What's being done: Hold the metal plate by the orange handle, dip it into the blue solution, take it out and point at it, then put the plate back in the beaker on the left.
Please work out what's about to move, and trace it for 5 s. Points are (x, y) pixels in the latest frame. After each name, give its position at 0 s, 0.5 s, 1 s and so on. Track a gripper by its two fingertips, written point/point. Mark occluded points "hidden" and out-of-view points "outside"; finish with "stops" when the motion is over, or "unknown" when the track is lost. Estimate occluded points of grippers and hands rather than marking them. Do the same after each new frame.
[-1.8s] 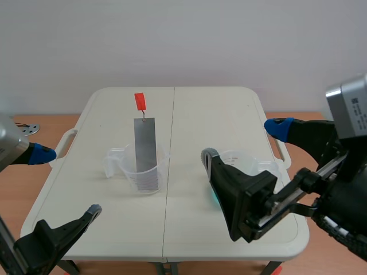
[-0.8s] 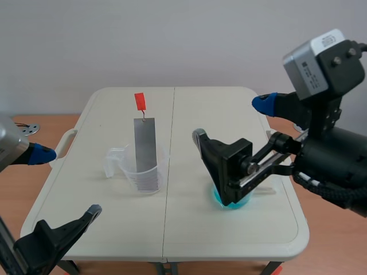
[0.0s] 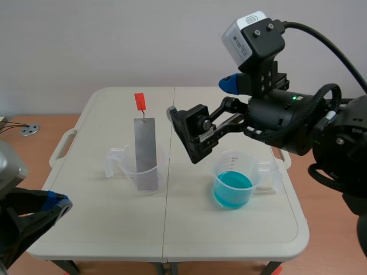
robot's left gripper: (66, 204)/(66, 204) outside outside outside stops
robot's right gripper: (176, 111)/(223, 87) (163, 85)/(211, 66) (159, 96)/(199, 84) (135, 96)/(174, 87) (126, 106)/(163, 97) (124, 105)/(160, 95) (112, 106)/(149, 93) (117, 102)/(144, 94) (119, 103)/(143, 98) (128, 102)/(135, 101) (129, 102)/(131, 102)

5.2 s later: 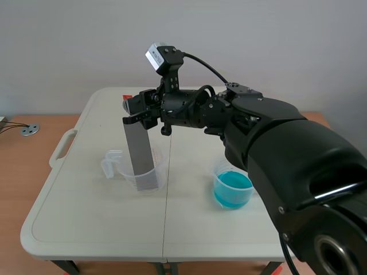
metal plate with orange handle: (139, 147) (133, 129) (129, 107) (145, 76) (184, 58) (224, 66) (233, 71) (241, 73) (249, 76) stops
robot's left gripper: outside outside outside outside outside outside outside outside (62, 171)/(62, 171) (143, 150)/(143, 150) (192, 142)/(192, 142)
robot's right gripper: (128, 102)/(130, 102) (117, 89)/(119, 88) (113, 64)/(115, 63) (126, 9)/(129, 7) outside outside (255, 2)/(256, 0) (261, 8)/(263, 7) (263, 11)/(265, 10) stops

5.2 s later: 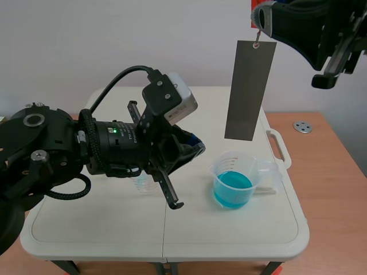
metal plate with orange handle: (251, 74) (251, 75) (251, 75) (253, 74) (260, 78) (256, 89) (248, 113) (243, 138) (241, 157) (242, 162) (243, 162)
robot's left gripper: (201, 148)/(201, 148) (208, 145)/(208, 145) (208, 143)/(208, 143) (158, 122)/(158, 122) (25, 156)/(25, 156) outside outside outside stops
robot's right gripper: (263, 11)/(265, 10) (263, 11)/(265, 10) (263, 11)/(265, 10) (268, 14)/(269, 13) (273, 17)/(274, 16) (264, 35)/(265, 34) (260, 63)/(261, 62) (258, 92)/(259, 91) (249, 126)/(250, 125) (250, 131)/(251, 130) (250, 131)/(251, 130)

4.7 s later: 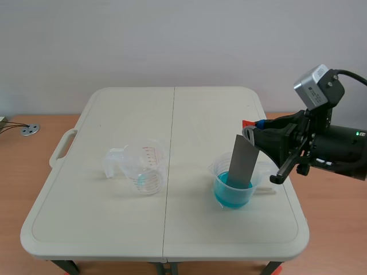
metal plate with orange handle: (243, 162) (243, 162) (243, 162) (243, 161) (242, 156) (241, 141) (245, 122) (244, 94) (245, 71) (246, 63) (247, 62)
robot's left gripper: outside outside outside outside outside outside outside outside outside (52, 135)/(52, 135) (132, 132)/(132, 132)
robot's right gripper: (250, 131)/(251, 130) (250, 131)/(251, 130) (250, 131)/(251, 130) (250, 131)/(251, 130) (248, 121)/(248, 120) (244, 105)/(245, 104) (249, 79)/(250, 78) (254, 46)/(255, 45) outside outside outside

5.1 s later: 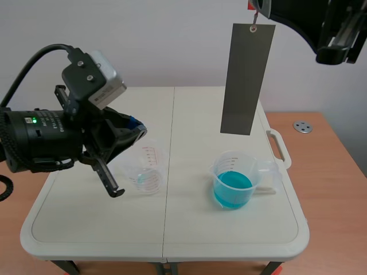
metal plate with orange handle: (247, 62) (247, 62) (246, 62) (246, 62) (246, 62) (241, 56) (229, 42) (184, 27) (143, 37) (137, 55) (131, 73)
robot's left gripper: (140, 131)/(140, 131) (179, 135)/(179, 135) (182, 133)/(182, 133) (182, 133)/(182, 133) (124, 105)/(124, 105) outside outside outside outside outside outside
robot's right gripper: outside outside outside outside outside outside outside outside outside outside (117, 13)/(118, 12)

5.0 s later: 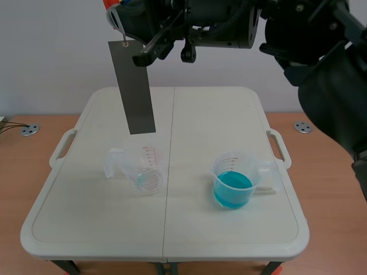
metal plate with orange handle: (131, 73) (119, 86) (131, 99) (134, 108) (133, 127) (137, 146) (139, 152) (142, 151) (146, 148) (149, 146) (149, 146)
robot's right gripper: (117, 13)/(118, 12) (103, 25)/(104, 24) (113, 47)/(114, 46) (120, 54)/(121, 54) (123, 81)/(124, 80) (121, 114)/(121, 114) (130, 114)/(131, 113) (130, 114)/(131, 114) (115, 126)/(153, 103) (118, 123)/(158, 100) (152, 107)/(190, 82)

